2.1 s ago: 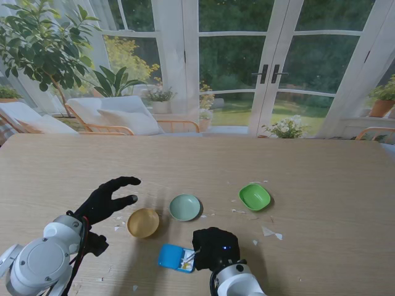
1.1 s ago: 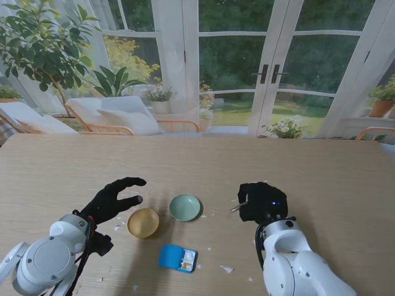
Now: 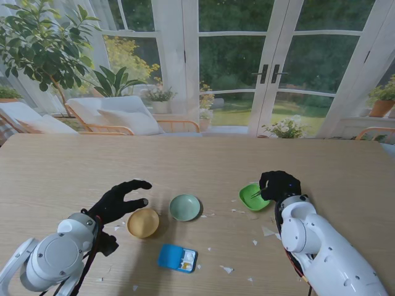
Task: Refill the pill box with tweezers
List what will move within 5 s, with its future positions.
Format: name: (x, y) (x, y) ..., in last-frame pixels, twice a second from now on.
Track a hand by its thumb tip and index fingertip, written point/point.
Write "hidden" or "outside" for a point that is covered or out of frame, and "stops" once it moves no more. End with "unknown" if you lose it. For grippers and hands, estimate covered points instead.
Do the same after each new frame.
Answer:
metal tweezers: (266, 189) (266, 193) (266, 197) (264, 199) stops
left robot hand: (146, 202)/(151, 186) (147, 202)/(152, 186) (147, 202)/(152, 186) (147, 202)/(152, 186) (152, 218)/(158, 200) (157, 236)/(165, 215) (162, 253)/(172, 230) (158, 279)/(175, 247) (158, 279)/(177, 244) (157, 277)/(175, 243) (156, 275)/(173, 242)
right robot hand: (263, 192)/(262, 186) (264, 196)/(262, 189) (265, 199)/(262, 192) (266, 199)/(264, 191) (244, 214)/(242, 201) (220, 231)/(220, 211) (196, 248)/(197, 222) (185, 274)/(191, 240) stops

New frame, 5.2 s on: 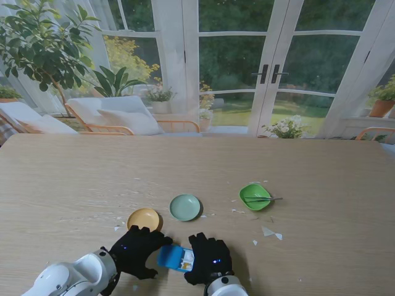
left robot hand: (156, 274)/(172, 241) (156, 274)/(171, 243) (158, 274)/(172, 246) (163, 277)/(174, 241) (165, 279)/(175, 241) (165, 278)/(175, 243) (166, 275)/(176, 244) (168, 274)/(177, 244) (168, 275)/(179, 243) (168, 277)/(179, 242) (171, 275)/(180, 243)

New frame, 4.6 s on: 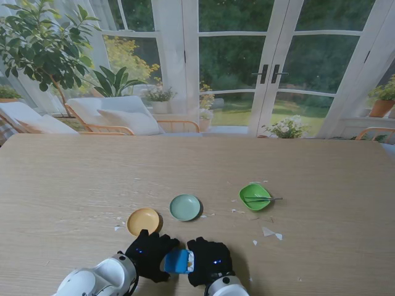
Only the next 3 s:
left robot hand: (169, 278)/(179, 243) (172, 274)/(181, 243) (173, 272)/(182, 242) (173, 271)/(182, 237) (176, 258)/(176, 220) (171, 234)/(167, 205) (168, 208)/(163, 190)
right robot hand: (189, 276)/(189, 244) (187, 275)/(188, 242) (186, 275)/(186, 241) (185, 272)/(189, 236) (193, 257)/(201, 223) (202, 226)/(208, 198) (200, 207)/(202, 182)

